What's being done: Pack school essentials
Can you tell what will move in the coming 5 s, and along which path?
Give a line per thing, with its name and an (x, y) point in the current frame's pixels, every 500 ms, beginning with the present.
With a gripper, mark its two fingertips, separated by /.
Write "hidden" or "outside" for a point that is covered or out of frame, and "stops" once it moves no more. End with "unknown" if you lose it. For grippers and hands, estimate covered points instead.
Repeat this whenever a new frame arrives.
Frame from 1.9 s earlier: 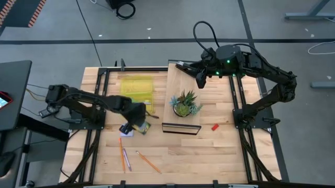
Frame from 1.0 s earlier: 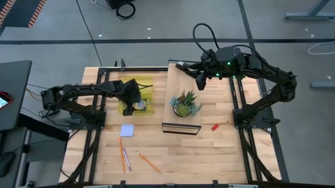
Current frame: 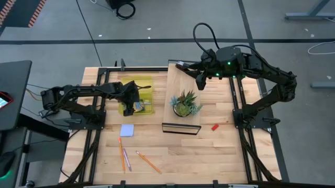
robot's left gripper: (134, 99)/(135, 111) (135, 98)/(135, 110) (139, 111)/(136, 124) (142, 124)/(135, 136) (143, 133)/(136, 146) (144, 149)/(134, 162) (142, 154)/(132, 166) (142, 157)/(131, 168) (142, 158)/(131, 169) (142, 158)/(131, 169) (145, 155)/(135, 165)

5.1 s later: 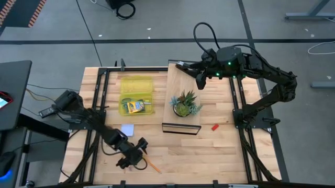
orange pencil: (149, 162) (149, 162) (149, 162) (149, 162) (149, 162) (148, 162) (148, 162) (148, 162) (144, 150) (138, 127) (135, 106)
robot's left gripper: (146, 155)/(136, 165) (151, 154)/(145, 163) (149, 156)/(144, 163) (151, 161)/(146, 166) (153, 164)/(149, 168) (151, 165)/(150, 167) (151, 165)/(150, 166) (151, 163)/(150, 164) (149, 154)/(149, 155) (143, 132)/(143, 133) (144, 109)/(144, 109)

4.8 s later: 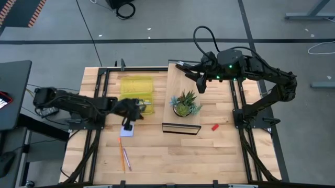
orange pencil: (135, 110) (135, 101) stops
robot's left gripper: (143, 118)/(143, 118) (142, 101)/(142, 101) (139, 98)/(139, 98) (139, 96)/(140, 100) (144, 109)/(143, 114) (135, 123)/(134, 129) (136, 126)/(135, 133) (133, 130)/(133, 136) (132, 132)/(132, 138) stops

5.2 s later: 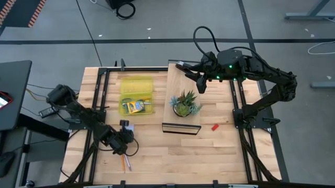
lavender sticky note pad: (127, 130) (130, 131) (133, 127) (137, 115) (142, 103) (144, 103) (144, 104) stops
robot's left gripper: (132, 135)/(132, 137) (133, 137)/(133, 137) (135, 133)/(135, 133) (141, 118)/(141, 118) (146, 105)/(146, 105) (148, 105)/(148, 105) (149, 106)/(149, 108) (140, 103)/(141, 109) (131, 105)/(132, 108) (135, 102)/(137, 110) (135, 102)/(138, 113)

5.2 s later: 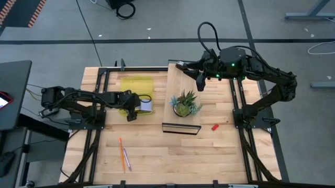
robot's left gripper: (135, 102)/(137, 113) (135, 101)/(136, 112) (131, 101)/(132, 112) (131, 102)/(131, 113) (130, 101)/(131, 113) (129, 104)/(130, 116) (135, 128)/(128, 141) (130, 146)/(120, 155) (132, 152)/(124, 158) (132, 159)/(126, 162) (130, 161)/(126, 163)

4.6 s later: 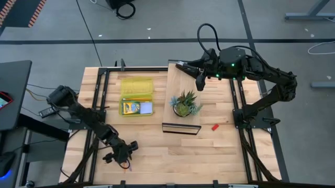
purple pen: (127, 159) (127, 159) (127, 159) (128, 158) hidden hidden hidden (137, 98) stops
robot's left gripper: (131, 160)/(126, 163) (130, 161)/(126, 163) (128, 162)/(128, 162) (130, 161)/(130, 161) (134, 149)/(134, 149) (144, 115)/(144, 116) (143, 97)/(143, 98) (142, 97)/(142, 98) (142, 96)/(142, 100) (138, 115)/(137, 119) (130, 140)/(126, 144)

